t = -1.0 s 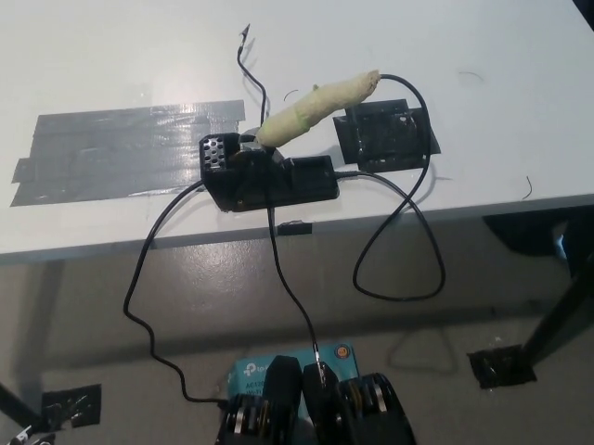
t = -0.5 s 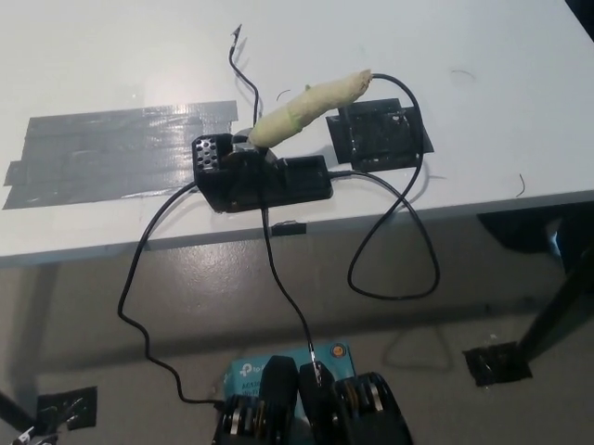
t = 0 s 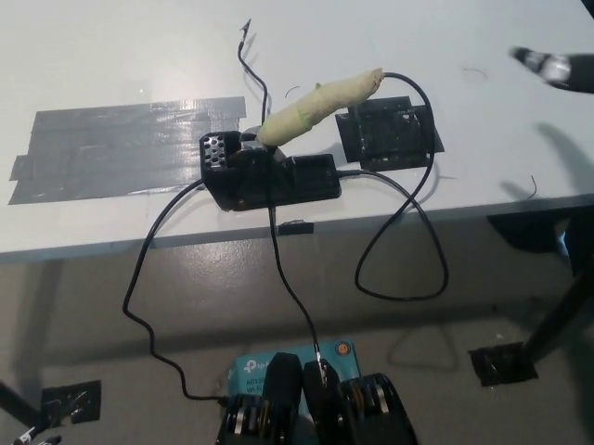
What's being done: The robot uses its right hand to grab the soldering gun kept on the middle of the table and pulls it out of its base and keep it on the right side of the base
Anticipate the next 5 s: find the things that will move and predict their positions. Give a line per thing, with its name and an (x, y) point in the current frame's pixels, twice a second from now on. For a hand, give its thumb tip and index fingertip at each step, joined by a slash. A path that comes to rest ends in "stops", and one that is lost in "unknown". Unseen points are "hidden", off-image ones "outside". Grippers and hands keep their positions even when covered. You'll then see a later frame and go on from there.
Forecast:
soldering iron with yellow taped handle: (313, 108) (313, 108) (313, 108) (313, 108) (313, 108) (313, 108) (311, 110) (312, 113) (324, 95) (355, 19) (515, 2)
right robot hand: (513, 52)/(520, 0) (405, 37)/(390, 0) (319, 93)/(278, 10) (345, 121)/(295, 48) (314, 144)/(261, 83) (322, 137)/(276, 95) (339, 126)/(295, 89) (346, 124)/(308, 95) (368, 103)/(328, 73) (390, 32)/(379, 0) (537, 15)/(538, 0)
left robot hand: (59, 439)/(38, 428) (58, 441)/(43, 429) (63, 442)/(50, 429) (71, 443)/(59, 429) (81, 440)/(68, 426) (86, 443)/(76, 429) (97, 443)/(85, 428) (102, 437)/(86, 427) stops

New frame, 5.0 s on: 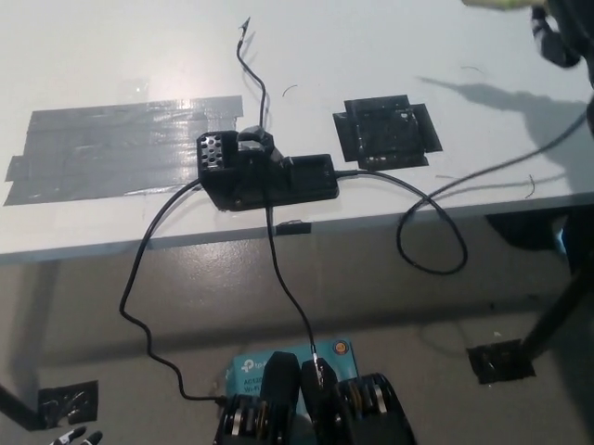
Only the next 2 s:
soldering iron with yellow taped handle: (515, 2) (477, 74) (457, 117) (457, 159) (448, 166)
right robot hand: (537, 15)/(538, 0) (499, 95)/(500, 64) (478, 137)/(469, 100) (475, 200)/(463, 138) (471, 223)/(450, 147)

